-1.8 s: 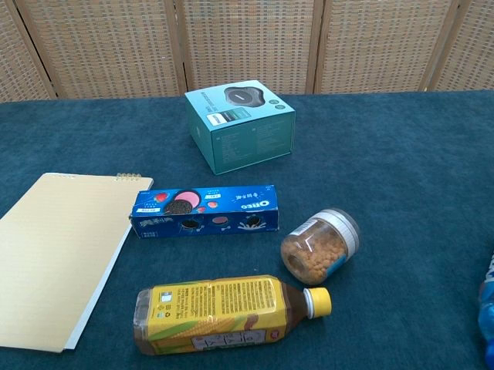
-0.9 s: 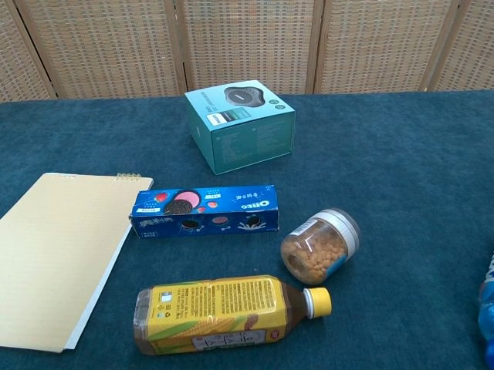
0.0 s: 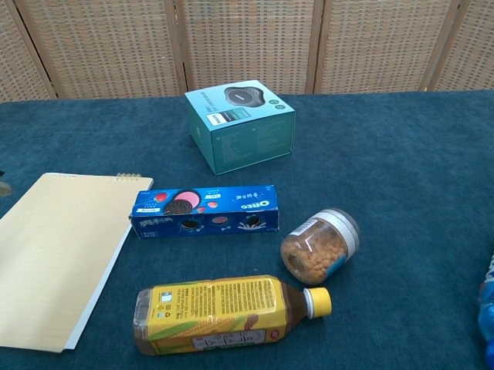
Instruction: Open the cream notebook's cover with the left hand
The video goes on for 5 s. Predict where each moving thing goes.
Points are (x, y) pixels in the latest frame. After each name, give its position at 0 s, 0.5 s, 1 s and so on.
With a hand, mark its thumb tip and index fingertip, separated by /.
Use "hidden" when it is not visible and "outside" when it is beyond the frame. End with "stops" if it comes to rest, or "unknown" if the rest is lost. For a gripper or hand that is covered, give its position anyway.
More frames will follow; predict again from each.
cream spiral notebook: (52, 258) (52, 258) (52, 258) (52, 258) (52, 258) (53, 256) (56, 249) (63, 233) (68, 222) (71, 215) (71, 213)
left robot hand: (0, 258)/(12, 191) (0, 288)/(13, 223) (0, 301)/(24, 238) (0, 307)/(34, 245) (0, 309)/(39, 249) (0, 309)/(41, 250) (0, 304)/(44, 245) (7, 287)/(51, 232) (14, 268)/(55, 223) (17, 249)/(58, 207) (19, 223)/(58, 184)

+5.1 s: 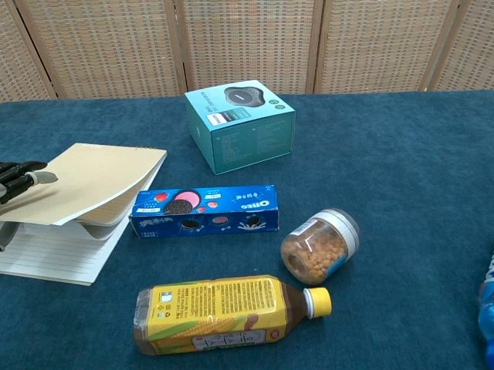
cream spiral notebook: (71, 213) (72, 207) (73, 201) (69, 204) (56, 218) (45, 237) (35, 251) (31, 260) (25, 267) (24, 271) (29, 258)
left robot hand: (19, 217)/(57, 179) (24, 202)/(59, 165) (29, 183)/(49, 177) (16, 175)/(39, 170) (0, 188)/(17, 180) (0, 220)/(5, 213) outside outside outside outside outside

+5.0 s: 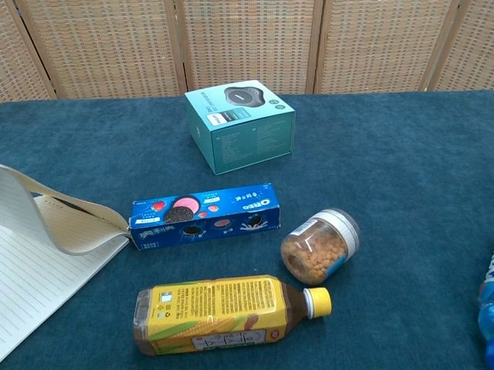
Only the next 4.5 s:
cream spiral notebook: (29, 258) (31, 232) (41, 212) (55, 202) (68, 202) (74, 205) (81, 204) (82, 208) stops
left robot hand: outside (1, 119)/(10, 108) (19, 91)/(37, 82) (50, 75)/(67, 66) (78, 77)/(92, 69) (91, 93)/(107, 75) (91, 119)/(109, 57) (81, 123)/(91, 52) (74, 126)/(80, 49) outside

